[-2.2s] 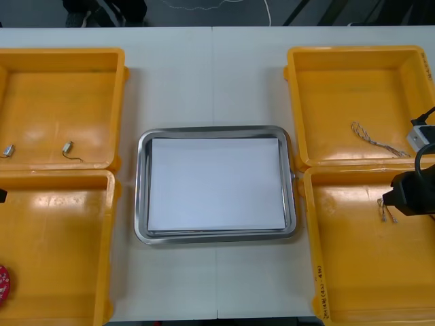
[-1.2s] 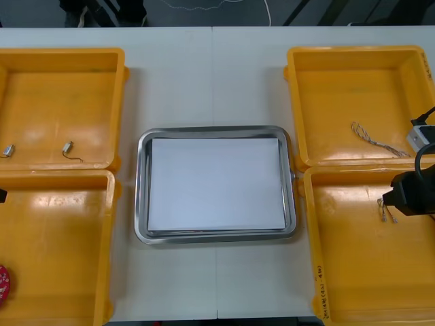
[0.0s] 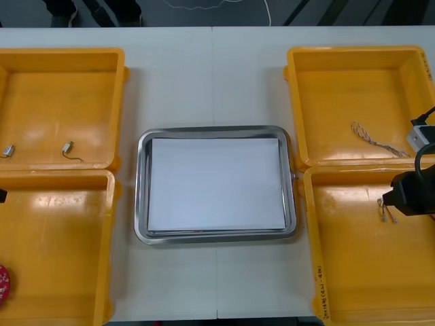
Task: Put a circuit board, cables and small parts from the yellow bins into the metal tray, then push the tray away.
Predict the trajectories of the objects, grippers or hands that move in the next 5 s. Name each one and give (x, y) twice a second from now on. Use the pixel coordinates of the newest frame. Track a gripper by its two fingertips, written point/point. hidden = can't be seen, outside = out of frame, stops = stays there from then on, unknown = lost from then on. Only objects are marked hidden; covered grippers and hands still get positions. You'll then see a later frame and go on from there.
left gripper: (6, 192)/(4, 202) (6, 192)/(4, 202) (6, 192)/(4, 202) (6, 192)/(4, 202) (6, 192)/(4, 202) (7, 196)/(4, 206) (5, 202)/(2, 212) outside outside outside outside
right gripper: (392, 184)/(384, 200) (392, 184)/(384, 200) (392, 184)/(384, 200) (392, 184)/(384, 200) (392, 184)/(384, 200) (392, 184)/(384, 200) (394, 187)/(386, 203) (395, 190)/(387, 205) (395, 193)/(387, 207) (391, 196)/(384, 211) (387, 199)/(381, 213)

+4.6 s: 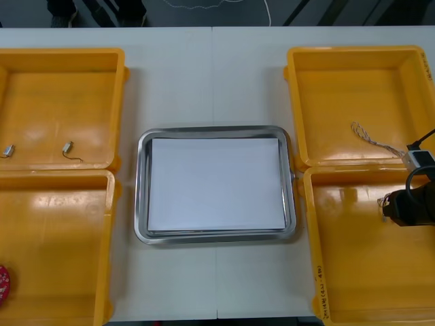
red, black and yellow wire harness: (409, 210) (409, 210) (409, 210) (409, 210) (409, 210) (409, 210) (410, 210) (412, 217) (414, 226) (408, 238) (401, 251)
right gripper: (390, 197)/(383, 211) (386, 200)/(380, 213) (382, 202)/(377, 215) (380, 204)/(375, 217) (379, 205)/(375, 217) (380, 206)/(374, 218) (380, 206)/(378, 213) (385, 213)/(383, 218) (390, 222)/(388, 227) (382, 236)/(380, 241) (370, 252)/(368, 258)

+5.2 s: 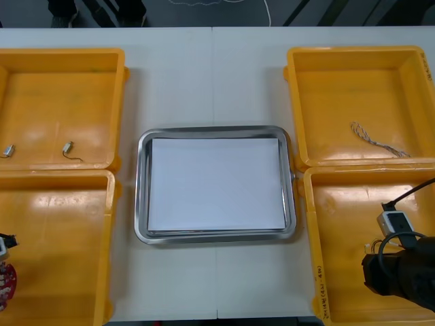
red round circuit board: (4, 287) (11, 268) (29, 251) (41, 249) (46, 247) stops
red, black and yellow wire harness: (398, 257) (390, 253) (387, 252) (388, 252) (388, 252) (388, 252) (388, 252) (388, 252) (388, 252) (388, 253) (386, 248)
left gripper: outside (3, 259)/(2, 267) (20, 244)/(18, 254) (28, 244)/(29, 256) (26, 241)/(29, 256) (17, 236)/(22, 256) (7, 232)/(16, 255) (10, 233)/(20, 256) (16, 237)/(27, 260) (22, 242)/(32, 264) (26, 245)/(34, 263)
right gripper: (366, 259)/(363, 264) (358, 255)/(355, 260) (358, 252)/(355, 260) (370, 245)/(372, 252) (377, 242)/(378, 250) (380, 242)/(377, 251) (384, 241)/(376, 252) (384, 243)/(375, 254) (382, 244)/(373, 256) (378, 240)/(375, 246) (379, 234)/(378, 239)

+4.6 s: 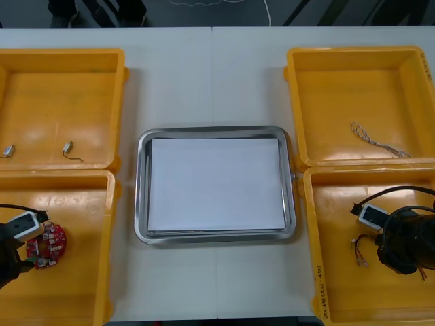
red round circuit board: (46, 245) (45, 244) (43, 243) (41, 242) (31, 239) (22, 236) (15, 223) (19, 179) (31, 167) (73, 170) (117, 174)
red, black and yellow wire harness: (387, 253) (386, 247) (384, 241) (382, 235) (366, 221) (350, 207) (335, 194) (324, 186) (319, 188) stops
left gripper: (23, 242)/(33, 265) (26, 246)/(34, 262) (29, 249)/(35, 259) (33, 252)/(36, 257) (22, 250)/(25, 255) (12, 249)/(14, 254) (6, 237)/(8, 243) (19, 192)/(21, 199) (35, 176)/(36, 183) (86, 172)/(86, 180) (132, 175)/(132, 183)
right gripper: (377, 238)/(376, 243) (380, 232)/(378, 238) (382, 227)/(380, 232) (385, 221)/(383, 227) (370, 203)/(368, 209) (355, 186)/(353, 191) (341, 170)/(339, 174) (331, 161)/(329, 165) (324, 162)/(322, 167) stops

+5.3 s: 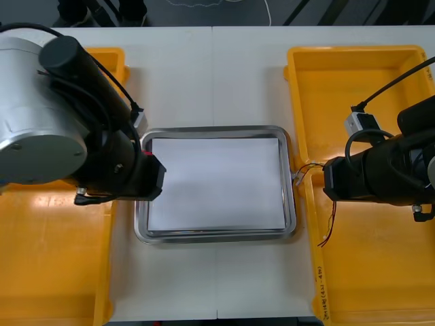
red round circuit board: (141, 176) hidden hidden hidden hidden hidden hidden (176, 206) stops
red, black and yellow wire harness: (321, 191) (321, 192) (321, 192) (321, 192) (321, 192) (321, 192) (321, 194) (325, 196) (326, 197) (305, 199) (285, 200)
left gripper: (158, 177)/(157, 185) (180, 194)/(180, 202) (184, 201)/(184, 208) (186, 206)/(186, 214) (186, 207)/(186, 217) (186, 202)/(188, 221) (187, 186)/(188, 208) (172, 146)/(172, 168) (130, 113)/(130, 136) (95, 99)/(97, 124) (60, 86)/(63, 111)
right gripper: (325, 165)/(324, 170) (325, 166)/(324, 170) (325, 166)/(324, 171) (325, 166)/(324, 171) (325, 167)/(324, 171) (325, 167)/(323, 172) (325, 169)/(323, 173) (327, 173)/(325, 178) (324, 178)/(322, 184) (300, 183)/(298, 188) (277, 187)/(275, 193)

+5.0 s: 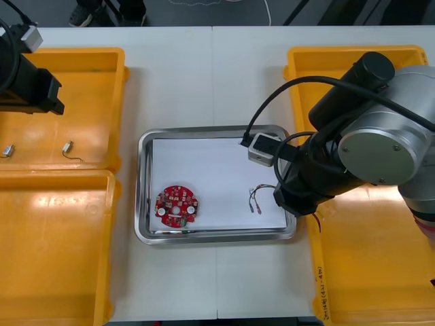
red, black and yellow wire harness: (285, 200) (263, 206) (242, 211) (238, 214) stops
left gripper: (60, 86)/(63, 111) (46, 90)/(50, 115) (31, 95)/(37, 118) (18, 108)/(25, 129) (10, 112)/(16, 131) (8, 117)/(13, 135) (6, 125)/(11, 141) (3, 134)/(6, 150) (1, 142)/(2, 156) (1, 142)/(1, 153) (6, 134)/(3, 145)
right gripper: (277, 187)/(275, 193) (256, 195)/(253, 200) (235, 202)/(232, 207) (228, 204)/(226, 210) (227, 203)/(224, 209) (227, 201)/(222, 210) (228, 195)/(222, 208) (230, 185)/(223, 198) (232, 172)/(225, 186) (240, 148)/(234, 162) (258, 129)/(254, 144)

